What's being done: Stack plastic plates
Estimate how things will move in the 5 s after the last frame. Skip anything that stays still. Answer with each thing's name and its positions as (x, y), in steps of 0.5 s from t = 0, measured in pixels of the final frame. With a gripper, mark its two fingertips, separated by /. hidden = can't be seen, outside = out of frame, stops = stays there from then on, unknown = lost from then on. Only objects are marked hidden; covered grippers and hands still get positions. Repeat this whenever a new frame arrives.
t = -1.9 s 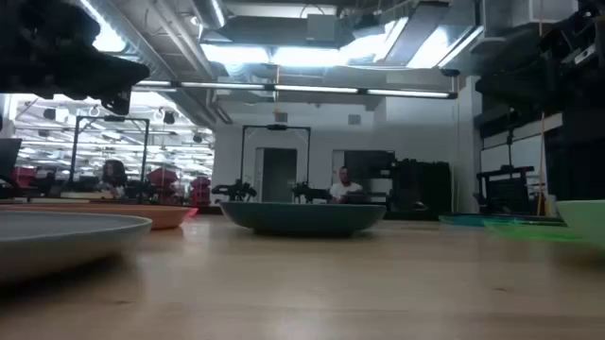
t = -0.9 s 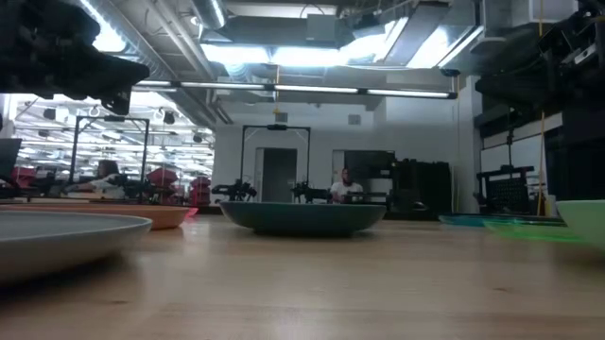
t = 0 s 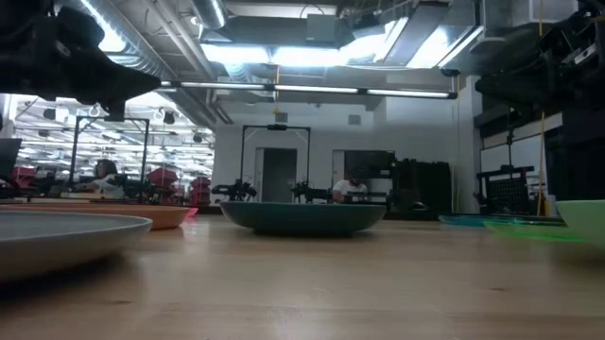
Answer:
robot's left gripper: (160, 82)/(160, 82) (159, 69)/(158, 69) (150, 46)/(150, 46) (150, 34)/(150, 34) (156, 31)/(155, 30) (164, 22)/(164, 22) (172, 28)/(171, 28) (174, 33)/(174, 33) (175, 36)/(175, 36) (168, 26)/(168, 26) (165, 27)/(165, 26)
robot's right gripper: (473, 77)/(473, 77) (473, 77)/(473, 77) (470, 74)/(470, 74) (472, 79)/(472, 79) (465, 82)/(465, 82) (455, 93)/(455, 93) (418, 93)/(418, 93) (366, 90)/(366, 90) (315, 116)/(315, 116) (260, 121)/(259, 124) (177, 157)/(190, 171)

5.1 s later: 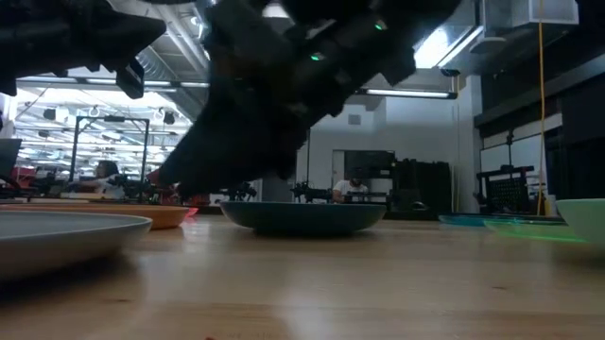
gray plastic plate: (52, 244) (52, 244) (52, 244) (52, 244) (74, 253) (96, 263) (134, 270) (228, 272) (279, 281) stops
robot's left gripper: (164, 26)/(164, 26) (157, 24)/(157, 23) (153, 20)/(153, 20) (158, 25)/(158, 25) stops
robot's right gripper: (161, 166)/(179, 180) (129, 165)/(158, 187) (140, 178)/(172, 199) (107, 207)/(145, 230) (101, 223)/(123, 237) (121, 230)/(121, 230) (191, 192)/(191, 192) (275, 203)/(275, 203) (302, 211)/(302, 211) (307, 208)/(311, 203) (357, 122)/(354, 124)

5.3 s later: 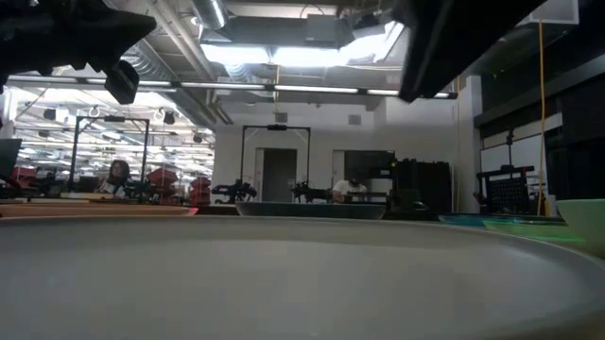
light green plastic plate: (588, 221) (588, 221) (588, 221) (588, 221) (588, 221) (582, 223) (546, 169) (502, 103) (458, 36) (320, 159) (265, 213)
robot's right gripper: (409, 82)/(397, 87) (480, 53)/(463, 59) (557, 104)/(538, 114) (599, 173)/(573, 172) (601, 199)/(574, 200) outside outside (560, 87)/(559, 87) (406, 69)/(406, 70) (348, 125)/(348, 126) (341, 168)/(341, 169)

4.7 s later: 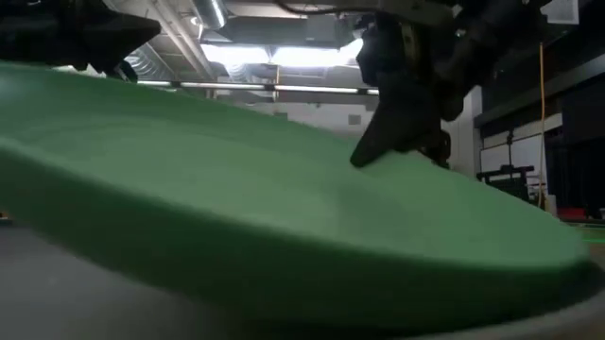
light green plastic plate: (265, 208) (265, 217) (274, 217) stops
robot's left gripper: (159, 28)/(158, 27) (159, 27)/(159, 27) (159, 27)/(158, 26) (142, 27)/(142, 26) (155, 40)/(154, 40) (158, 44)/(157, 43) stops
robot's right gripper: (350, 153)/(350, 153) (338, 167)/(339, 168) (336, 143)/(343, 160) (367, 111)/(371, 116) (373, 168)/(383, 172) (366, 178)/(379, 184) (357, 207)/(370, 213) (361, 209)/(365, 210) (360, 206)/(360, 206) (358, 192)/(358, 193) (353, 164)/(353, 165)

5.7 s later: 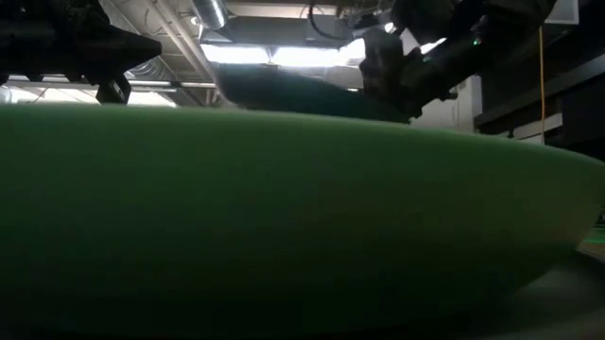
dark teal plastic plate: (308, 106) (305, 78) (268, 99) (246, 115) hidden hidden hidden hidden hidden hidden hidden
robot's left gripper: (160, 47)/(160, 46) (161, 47)/(160, 46) (161, 48)/(160, 47) (161, 48)/(160, 47) (161, 47)/(160, 47) (158, 9)/(158, 8) (168, 39)/(167, 39) (152, 78)/(152, 77) (139, 121)/(134, 118) (123, 174)/(111, 174) (117, 212)/(105, 219)
robot's right gripper: (333, 124)/(333, 124) (330, 113)/(330, 114) (310, 130)/(310, 131) (290, 156)/(291, 157) (288, 155)/(293, 170) (313, 47)/(313, 66) outside outside outside outside outside

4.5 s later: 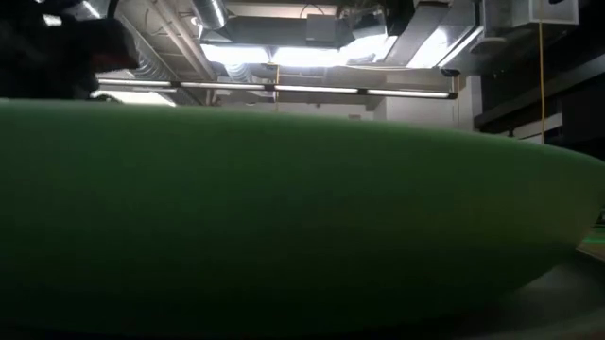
orange plastic plate: hidden hidden hidden hidden hidden (208, 71) (222, 89) (236, 106) hidden hidden hidden
robot's left gripper: (123, 174)/(111, 174) (117, 212)/(105, 219) (111, 224)/(107, 227) (123, 184)/(121, 184) (138, 63)/(135, 62) (141, 1)/outside outside (120, 54)/(89, 40) (67, 19)/outside (156, 14)/(138, 3) (185, 83)/(182, 83)

